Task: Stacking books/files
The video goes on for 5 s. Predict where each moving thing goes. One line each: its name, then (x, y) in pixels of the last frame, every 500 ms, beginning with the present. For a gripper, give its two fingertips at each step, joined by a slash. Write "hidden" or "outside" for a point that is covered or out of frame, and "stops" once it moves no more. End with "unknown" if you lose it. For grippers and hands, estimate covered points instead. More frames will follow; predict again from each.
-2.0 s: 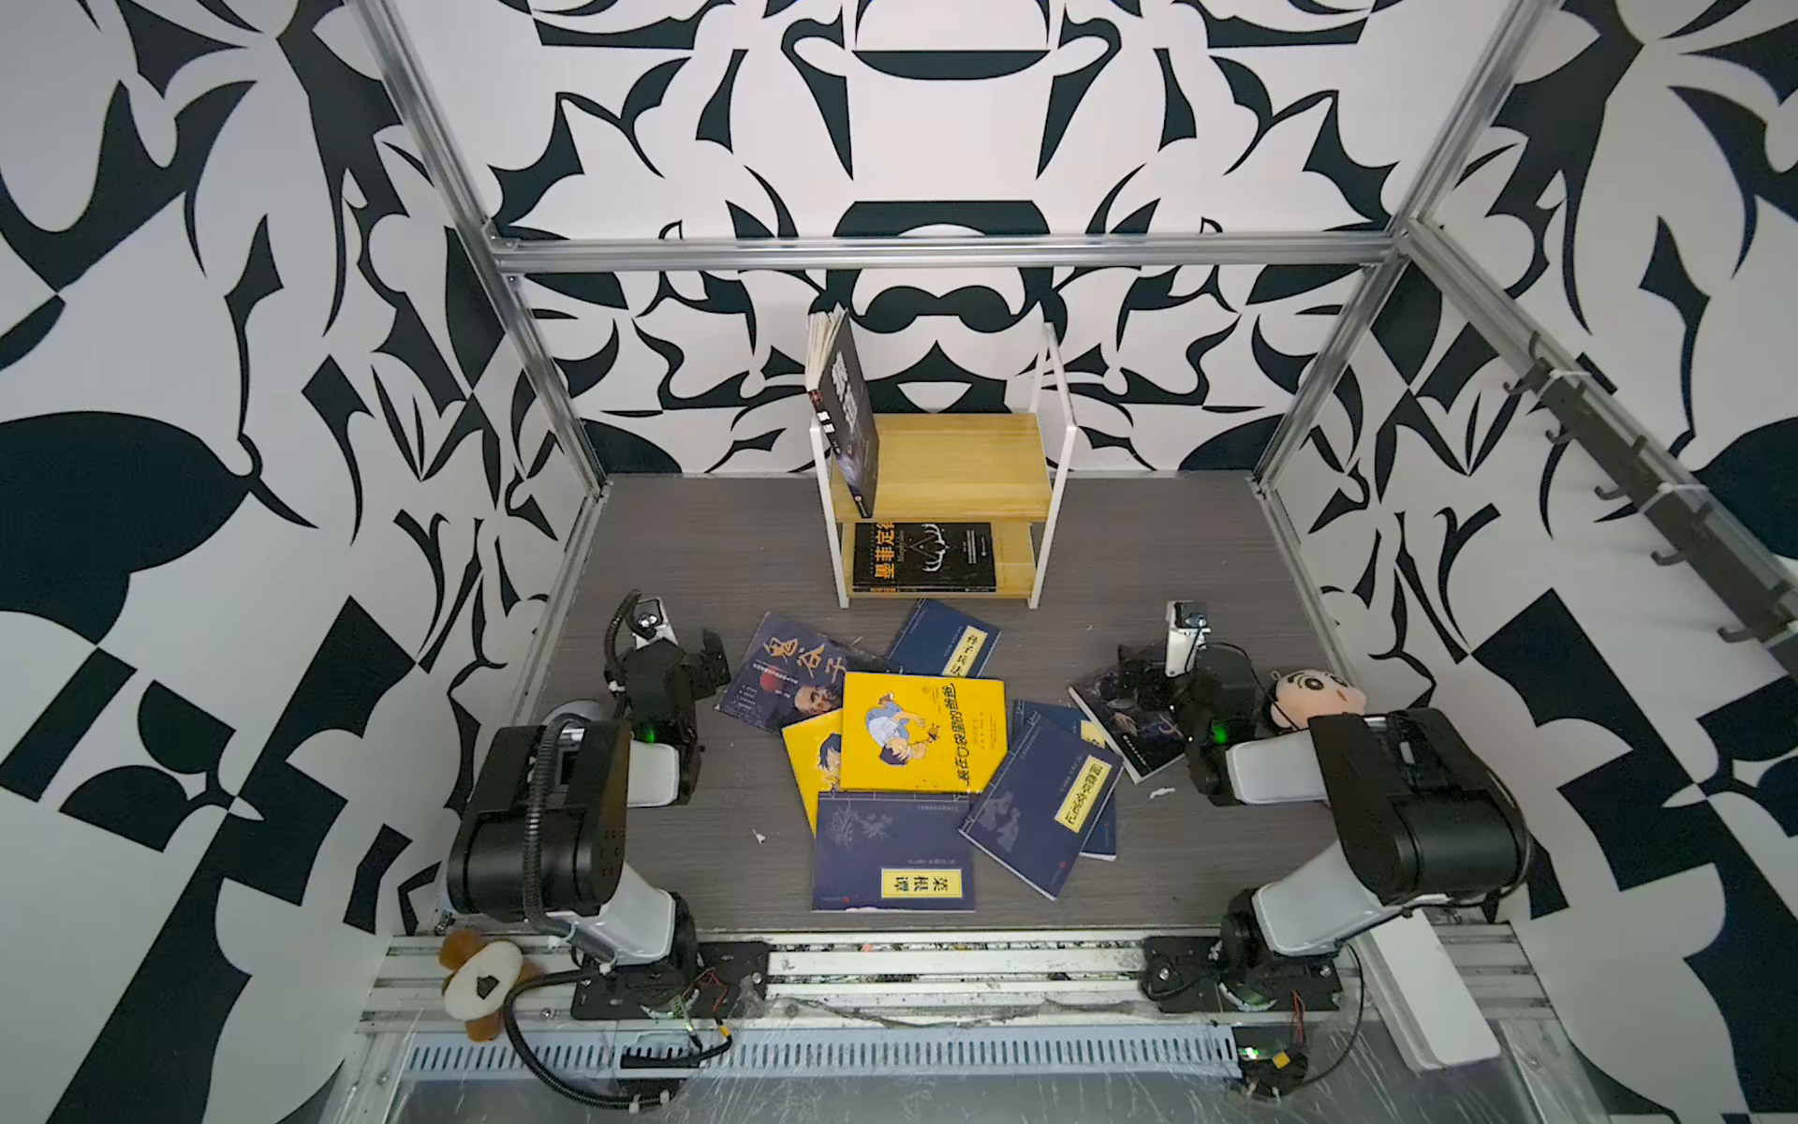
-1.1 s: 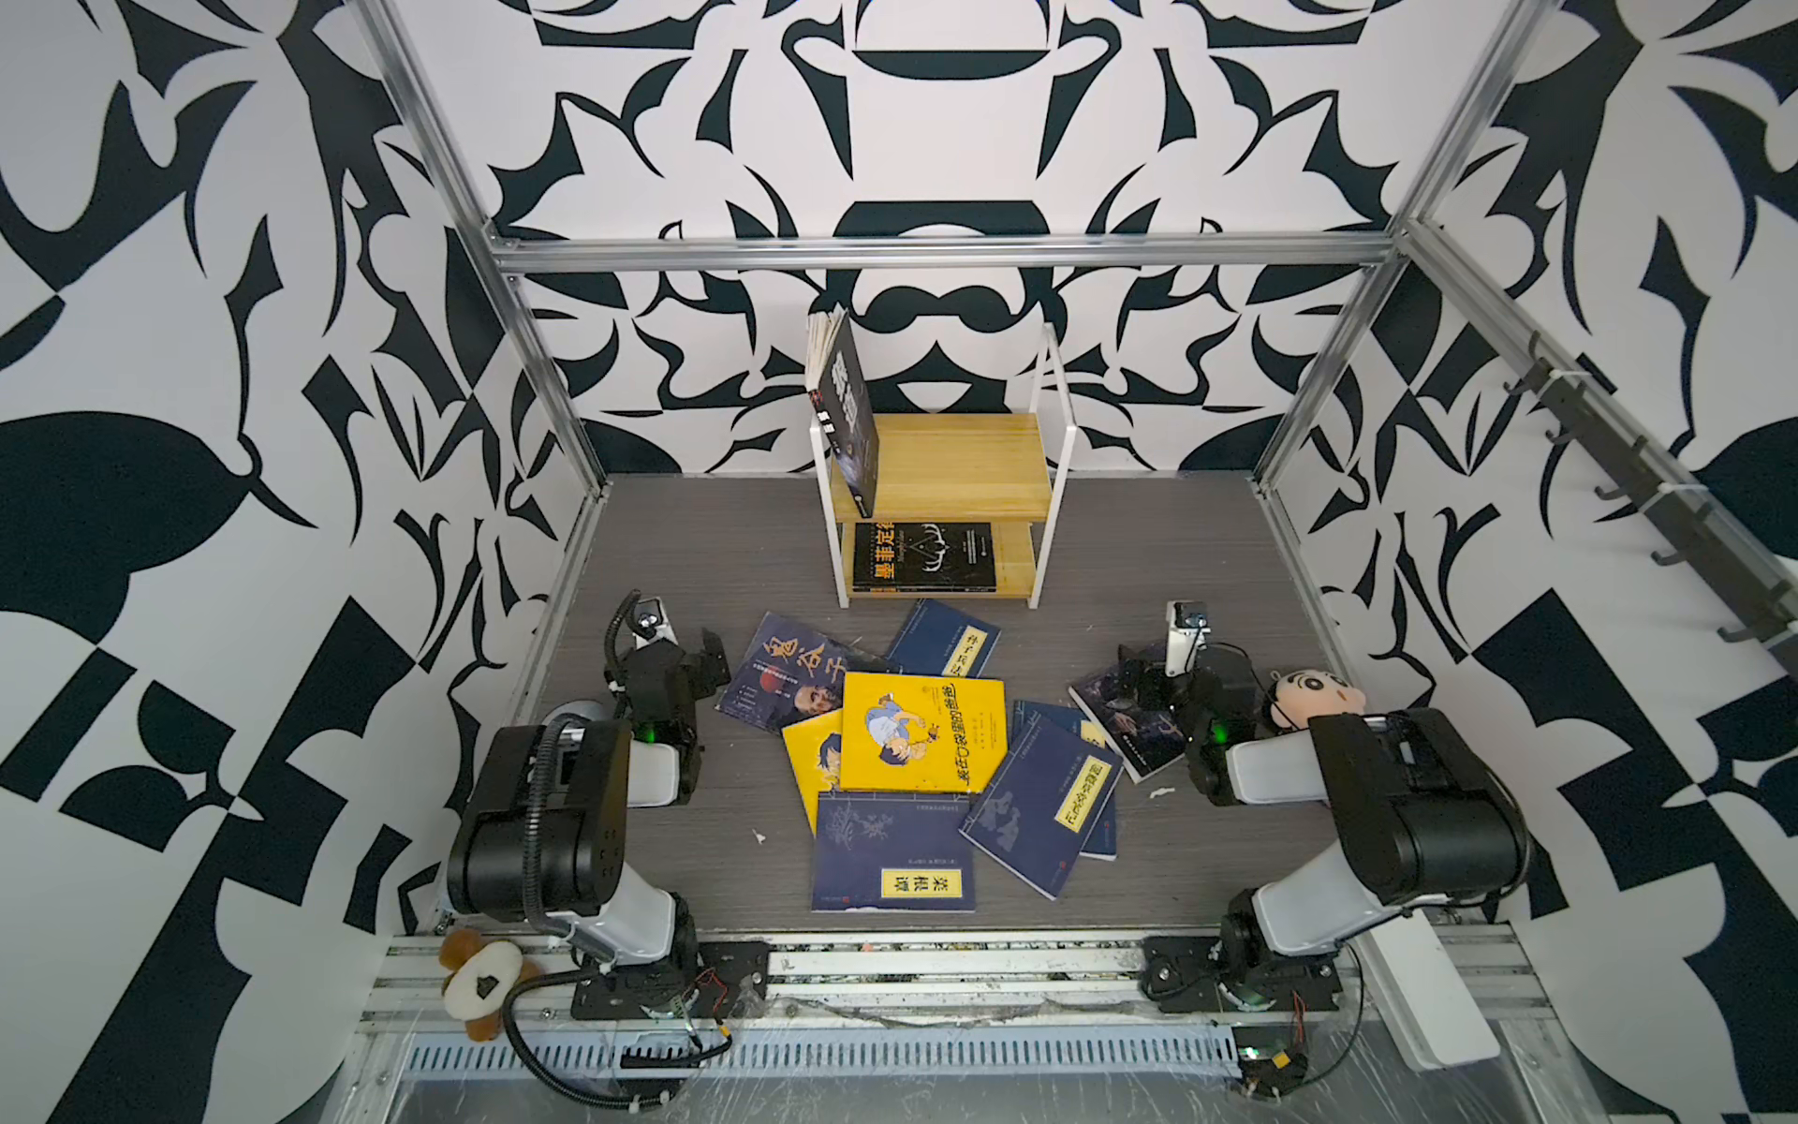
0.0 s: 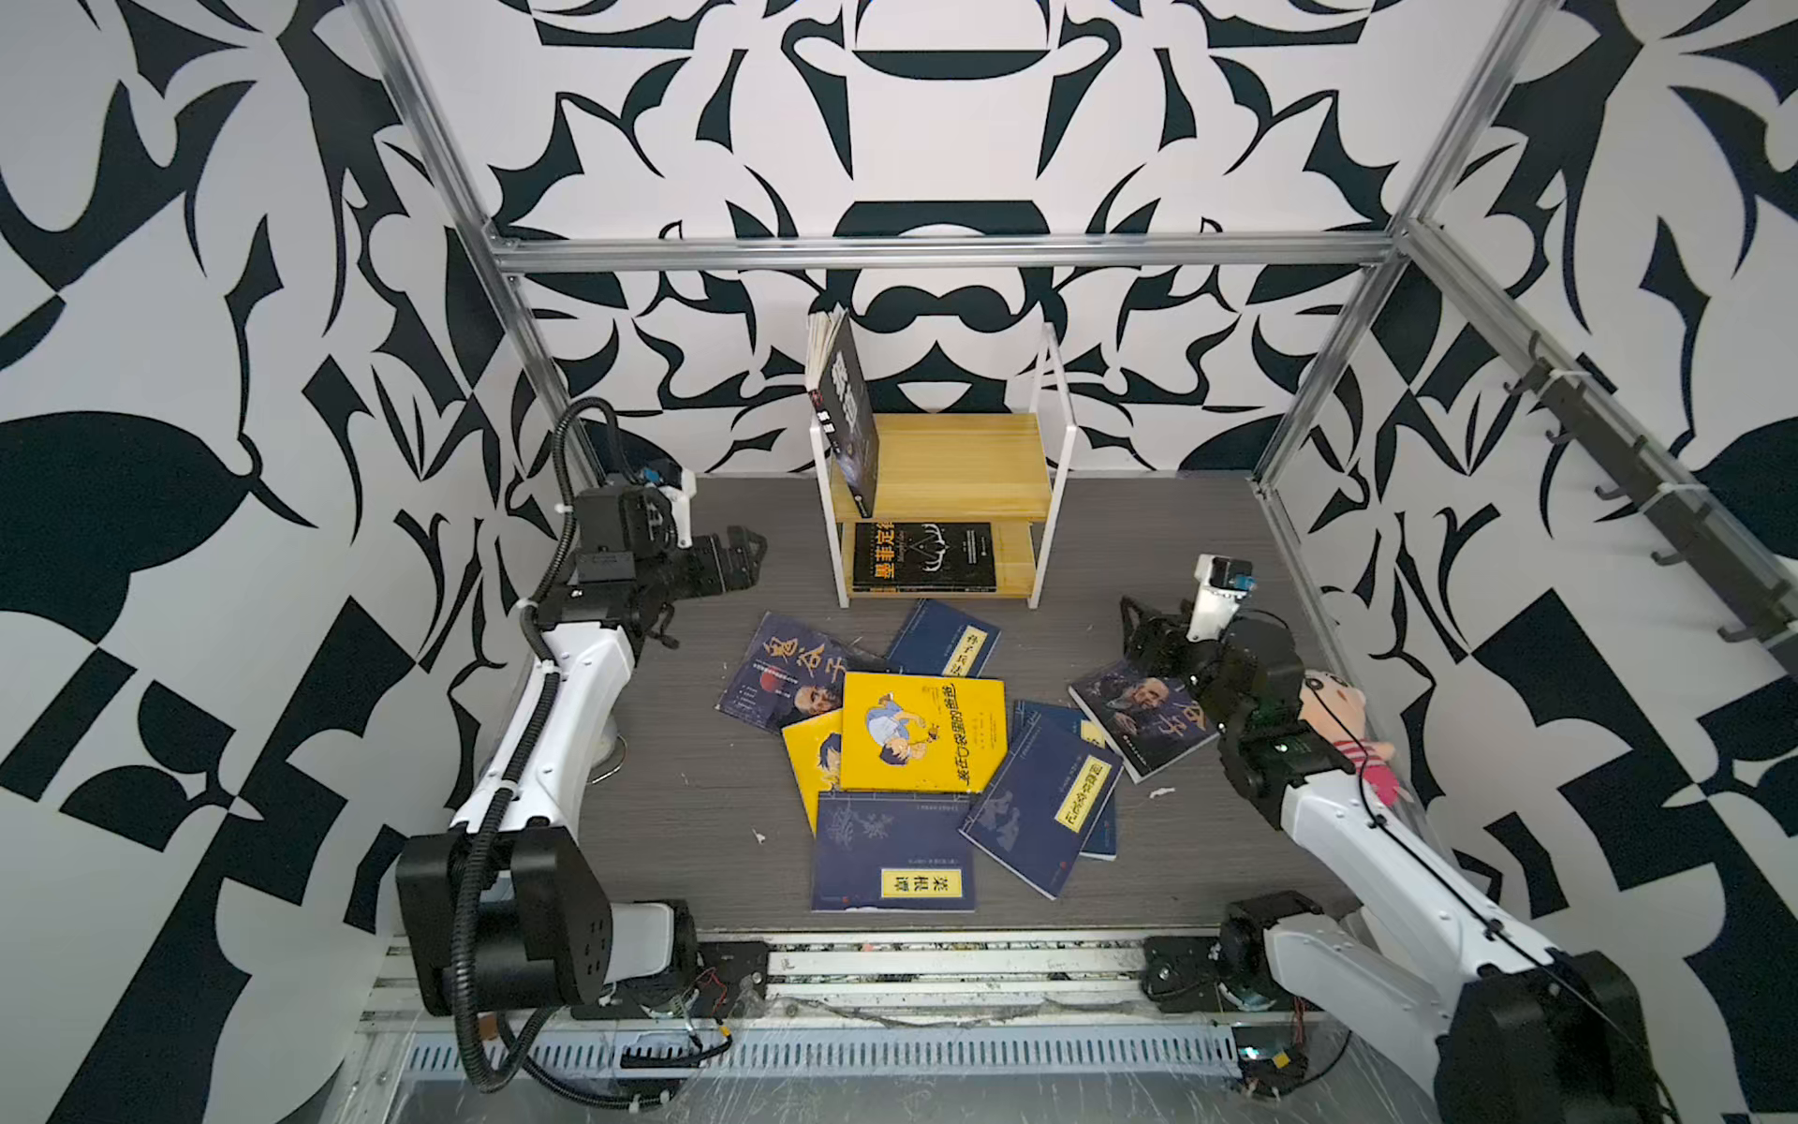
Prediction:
yellow book: (924, 733) (924, 733) (924, 733) (924, 729) (921, 725) (902, 686) (896, 683) (892, 677) (893, 670) (884, 665) (896, 628)
robot's left gripper: (698, 554)/(762, 545) (803, 666)/(846, 650) (823, 681)/(860, 664) (851, 680)/(875, 668) (868, 662)/(872, 660) (853, 626)/(856, 623) (853, 622)/(856, 619) (842, 618)/(845, 615) (834, 617)/(837, 614) (826, 610)/(829, 606) (804, 622)/(829, 588)
robot's right gripper: (1122, 600)/(1175, 604) (1008, 682)/(1040, 681) (972, 720)/(994, 721) (969, 718)/(989, 720) (968, 717)/(992, 717) (911, 714)/(945, 670) (893, 737)/(916, 682) (873, 738)/(904, 675) (867, 788)/(885, 723) (873, 703)/(873, 702) (896, 683)/(896, 681)

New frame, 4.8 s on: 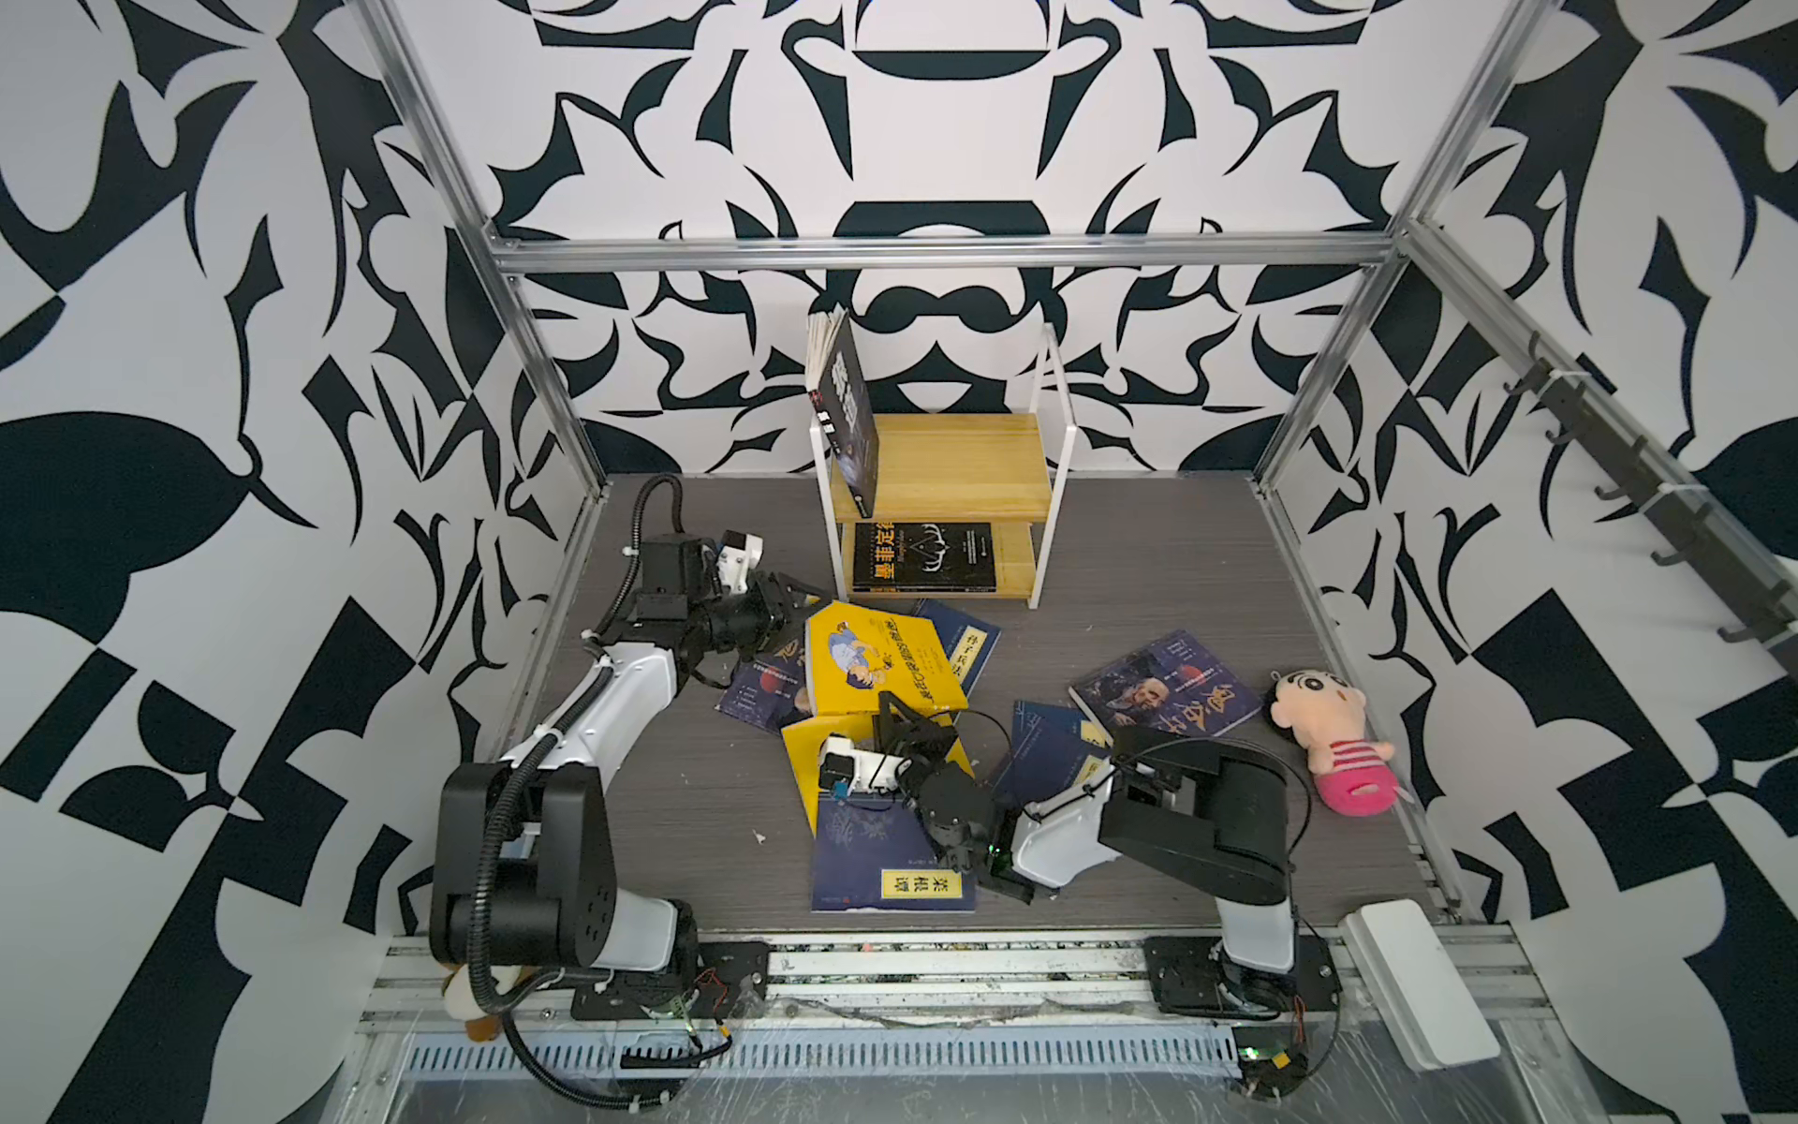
yellow book: (882, 660) (916, 580) (952, 460) (936, 398) (894, 403) (879, 407) (871, 409) stops
robot's left gripper: (817, 614)/(830, 597) (734, 606)/(770, 570) (662, 614)/(727, 601) (640, 623)/(707, 610) (646, 622)/(711, 609) (646, 623)/(712, 609) (647, 623)/(712, 609) (647, 623)/(712, 609) (661, 569)/(731, 570) (803, 517)/(803, 517) (854, 507)/(854, 507)
robot's right gripper: (882, 695)/(883, 694) (936, 633)/(937, 631) (990, 471)/(991, 471) (928, 434)/(930, 433) (902, 435)/(903, 435) (883, 443)/(891, 441) (863, 450)/(880, 445) (857, 487)/(895, 469) (923, 496)/(947, 485) (926, 466)/(926, 466) (907, 456)/(907, 456)

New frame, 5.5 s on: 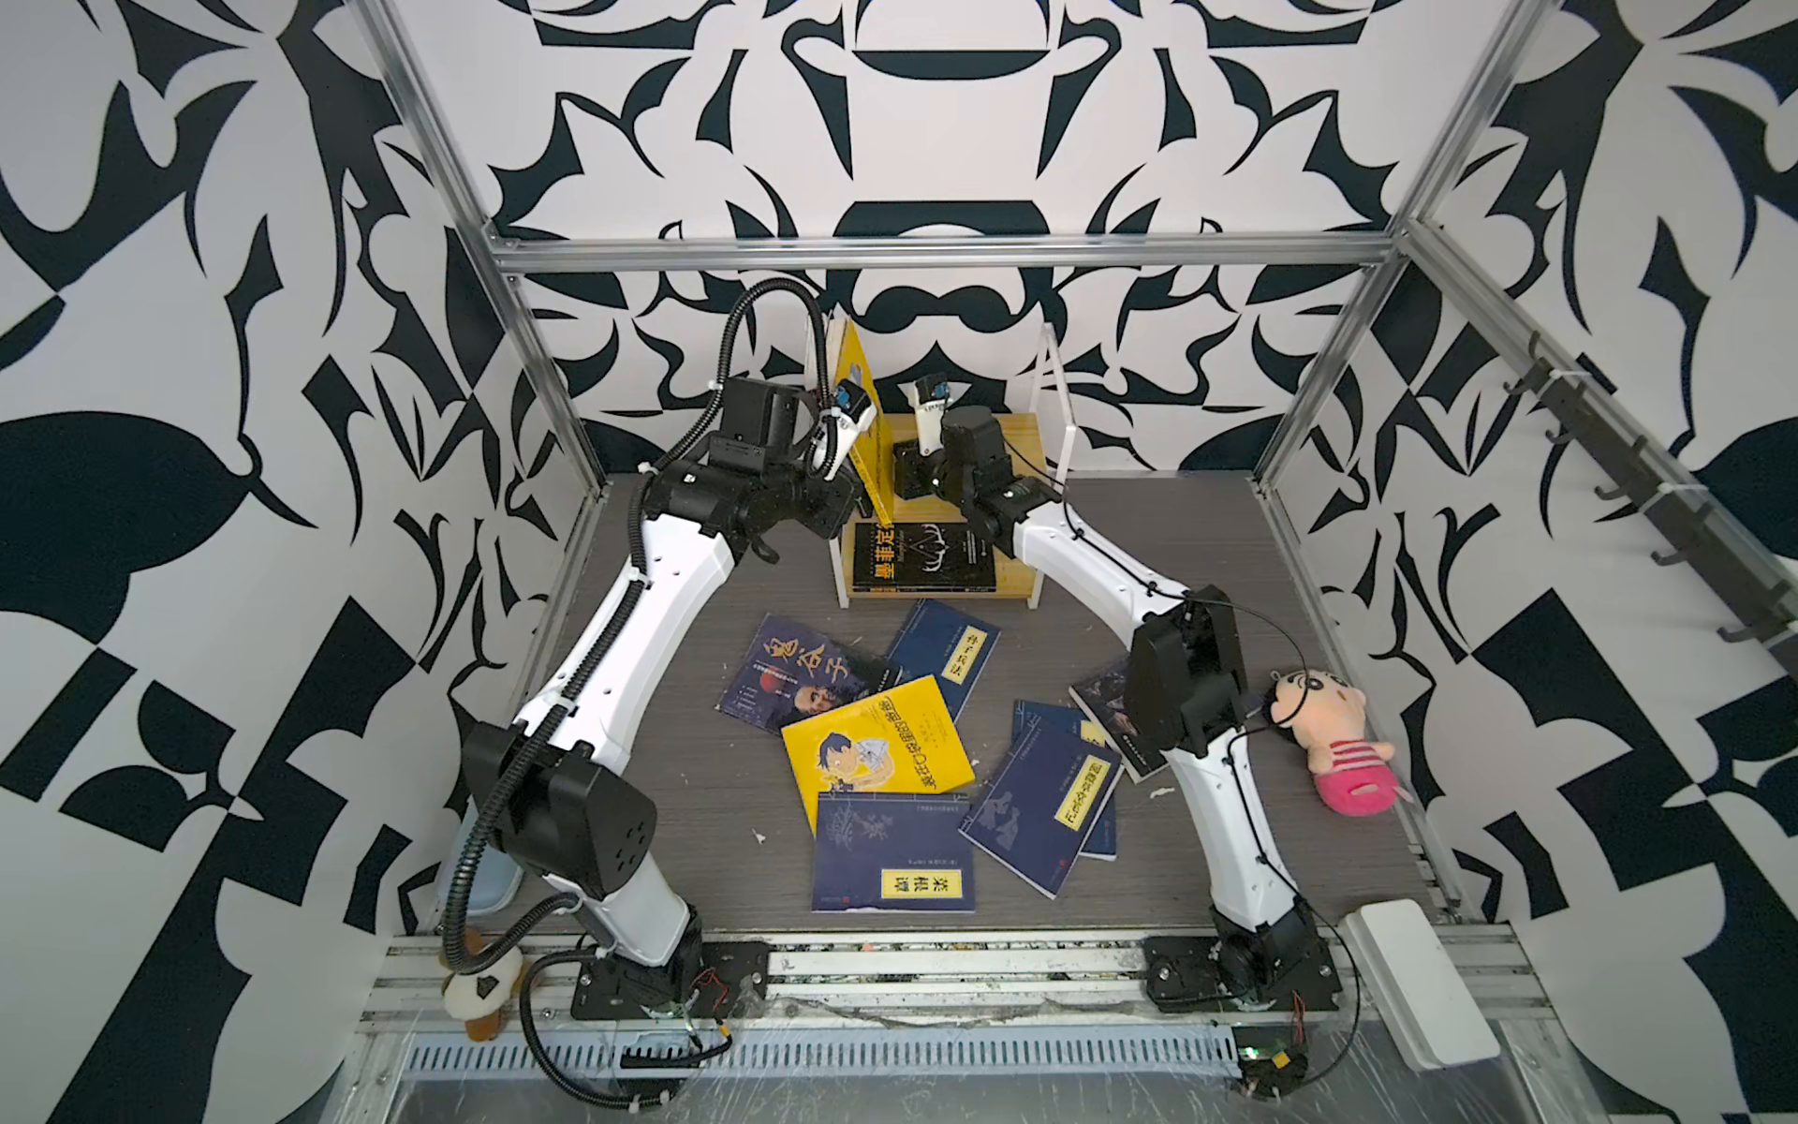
robot's left gripper: (850, 484)/(850, 484) (840, 470)/(840, 470) (834, 456)/(834, 456) (834, 480)/(834, 480) (848, 463)/(848, 463) (847, 461)/(847, 461) (833, 502)/(859, 516) (774, 642)/(834, 652) (790, 667)/(843, 680) (760, 699)/(812, 684) (792, 742)/(831, 718)
robot's right gripper: (892, 451)/(892, 451) (885, 445)/(885, 445) (883, 442)/(883, 442) (882, 441)/(882, 441) (882, 442)/(882, 442) (883, 441)/(883, 441) (916, 431)/(917, 431) (936, 548)/(966, 531) (939, 741)/(957, 706) (951, 711)/(973, 699) (942, 718)/(963, 715)

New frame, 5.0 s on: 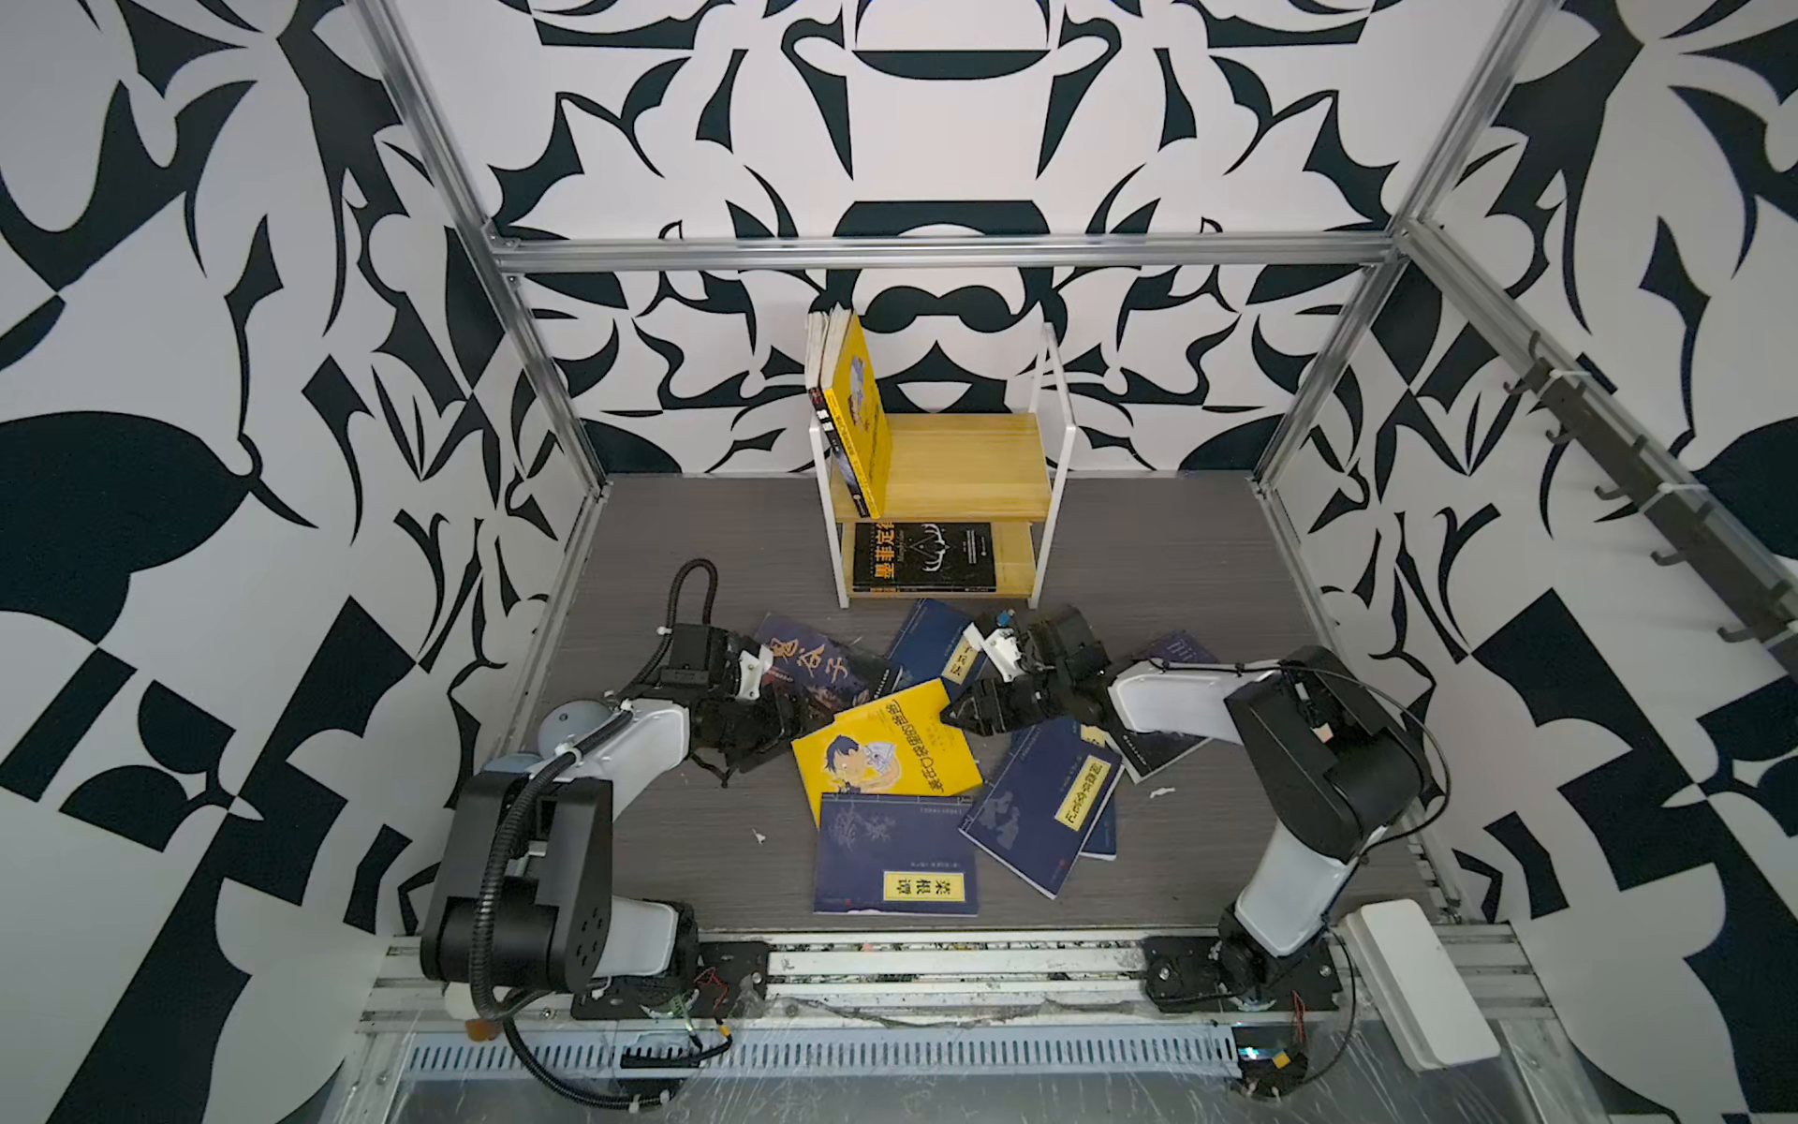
yellow book: (885, 759) (893, 756) (885, 739) (877, 670) (869, 615) (862, 612) (854, 610) (846, 616) (840, 621) (840, 623) (865, 633)
robot's left gripper: (792, 742)/(831, 718) (810, 744)/(823, 735) (801, 737)/(827, 719) (759, 673)/(802, 649) (771, 654)/(805, 641) (788, 615)/(801, 604) (790, 608)/(792, 605) (783, 613)/(785, 610) (781, 619)/(784, 616) (787, 626)/(789, 622) (768, 638)/(791, 615)
robot's right gripper: (942, 718)/(963, 715) (938, 725)/(956, 724) (941, 710)/(942, 710) (946, 634)/(947, 634) (942, 592)/(942, 592) (934, 589)/(933, 589) (936, 597)/(939, 598) (926, 661)/(953, 627) (868, 700)/(886, 651) (838, 667)/(847, 635) (877, 652)/(878, 647)

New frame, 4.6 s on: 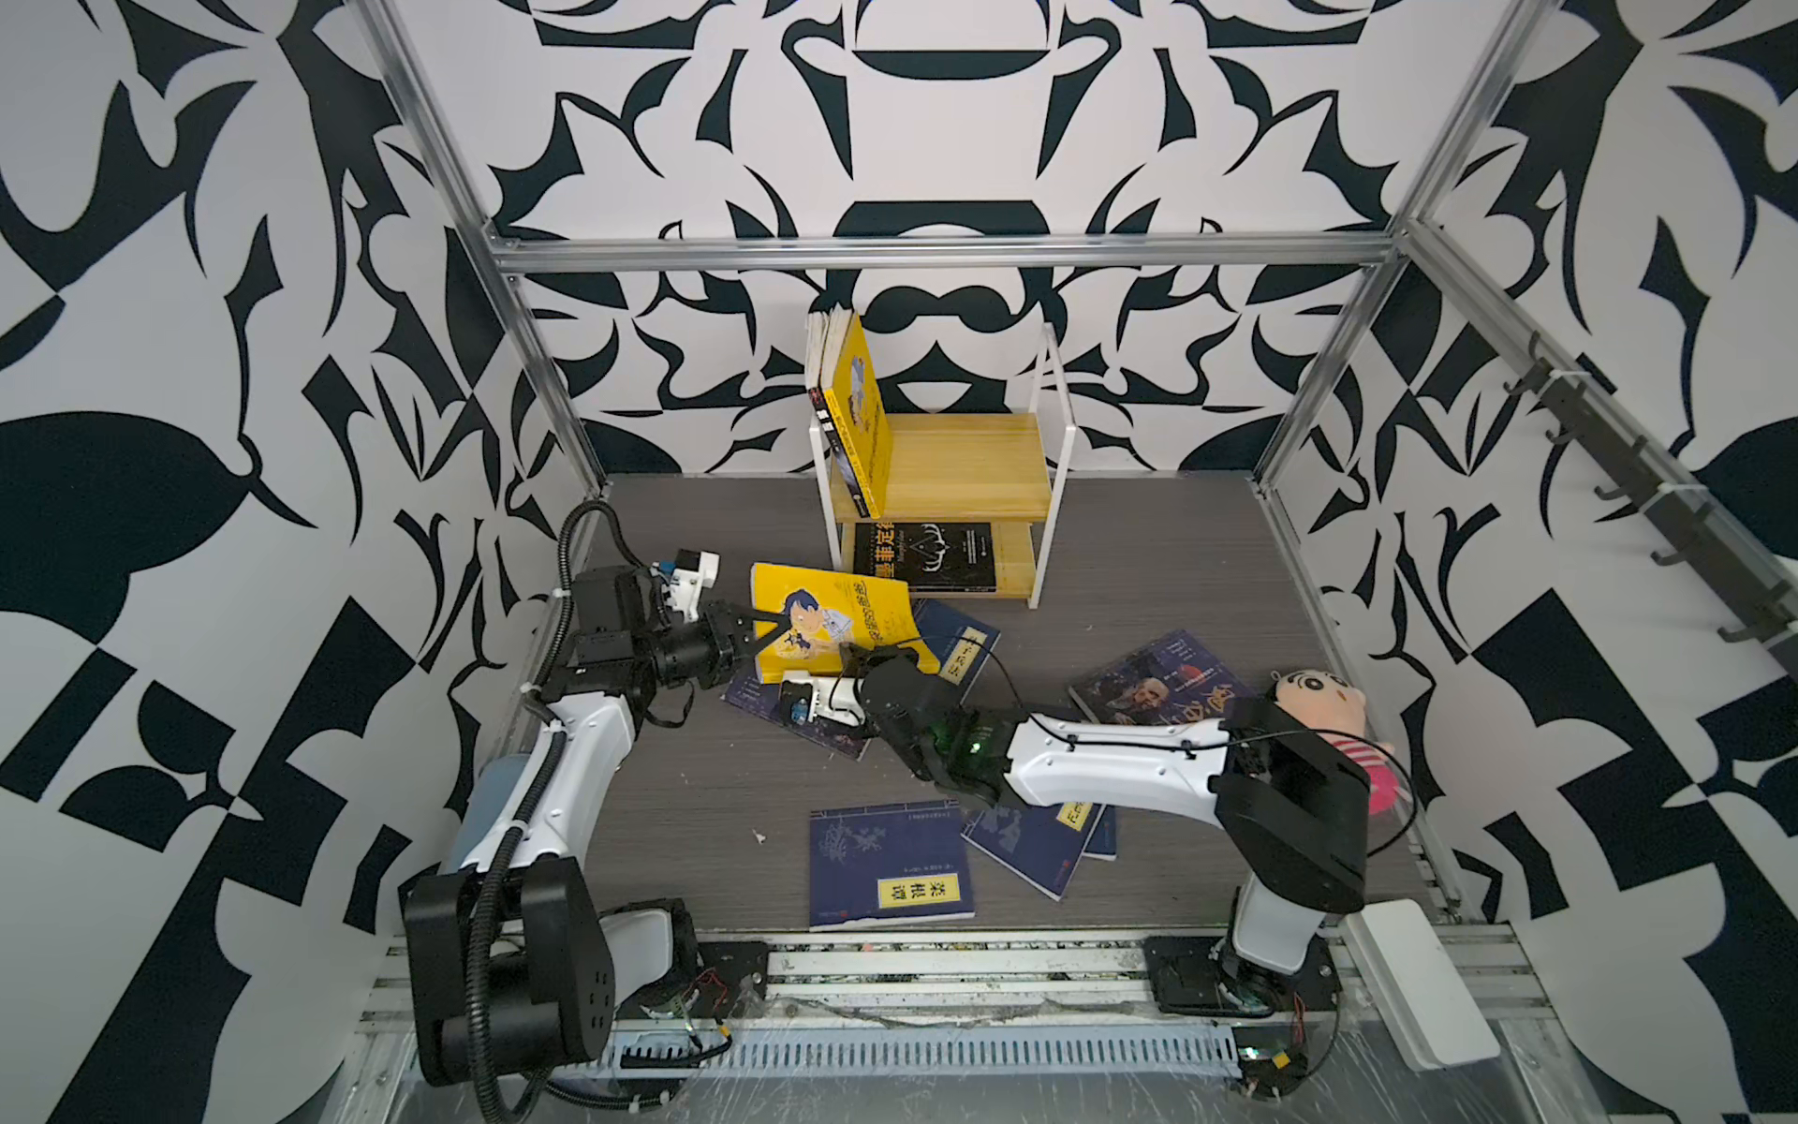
yellow book: (840, 624) (871, 635) (927, 601) (927, 579) (927, 559) stops
robot's left gripper: (786, 626)/(788, 623) (752, 640)/(783, 615) (655, 649)/(715, 625) stops
robot's right gripper: (842, 654)/(844, 646) (898, 651)/(899, 646) (948, 621)/(949, 616) (929, 592)/(929, 588) (931, 564)/(931, 560) (927, 581)/(927, 576) (923, 605)/(923, 577) (930, 606)/(930, 574) (927, 605)/(929, 568) (923, 594)/(925, 567) (920, 586)/(922, 565)

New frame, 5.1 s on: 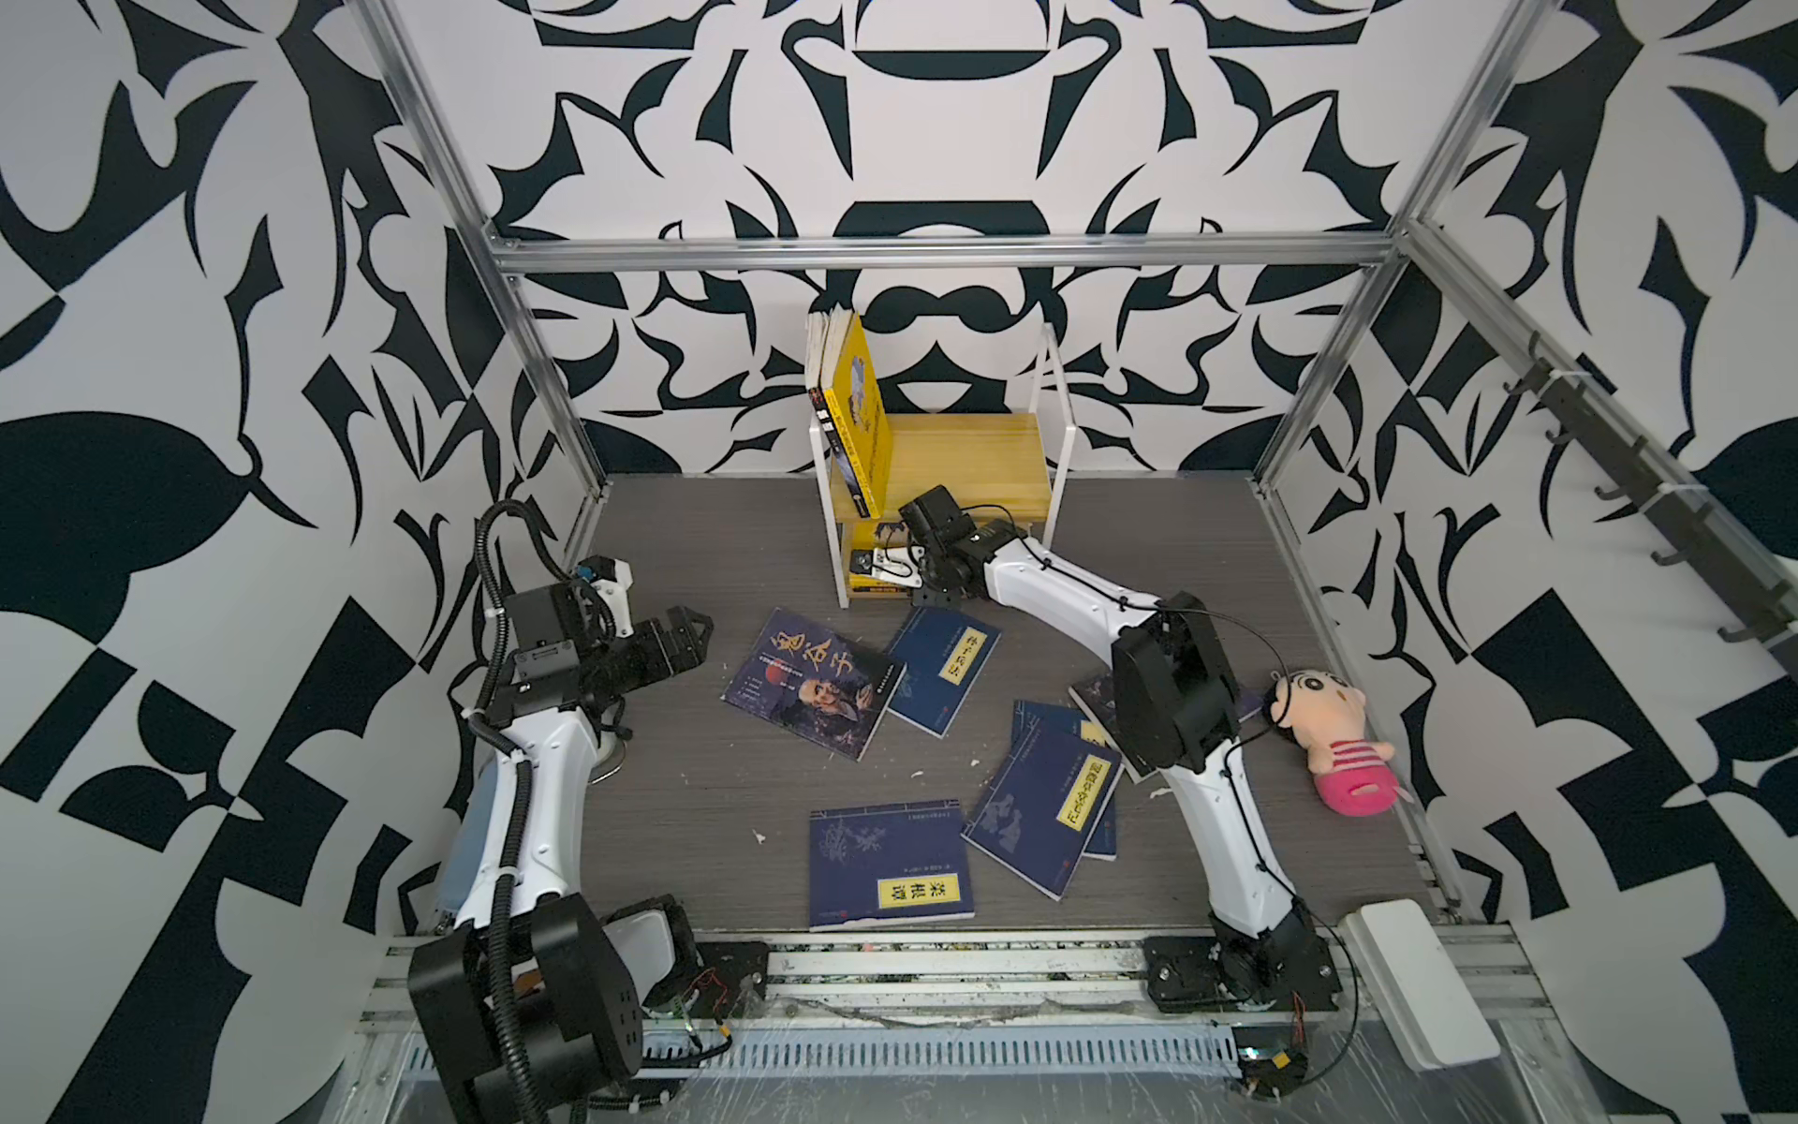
dark purple book with portrait: (812, 683) (812, 683) (812, 683) (812, 683) (812, 683) (812, 683) (813, 683) (819, 683) (824, 676) (830, 641) (826, 621)
robot's left gripper: (645, 647)/(706, 624) (645, 646)/(706, 624) (645, 646)/(706, 624) (648, 647)/(708, 624) (699, 656)/(752, 641) (723, 663)/(758, 651) (738, 675)/(761, 667) (743, 676)/(760, 670) (747, 677)/(762, 672) (712, 647)/(764, 630) (749, 633)/(774, 611)
robot's right gripper: (920, 584)/(922, 564) (924, 586)/(926, 566) (954, 583)/(955, 568) (956, 590)/(958, 574) (917, 655)/(942, 630) (880, 696)/(902, 704) (868, 700)/(886, 715) (870, 700)/(890, 722) (868, 698)/(879, 709) (888, 667)/(889, 669) (893, 643)/(894, 644)

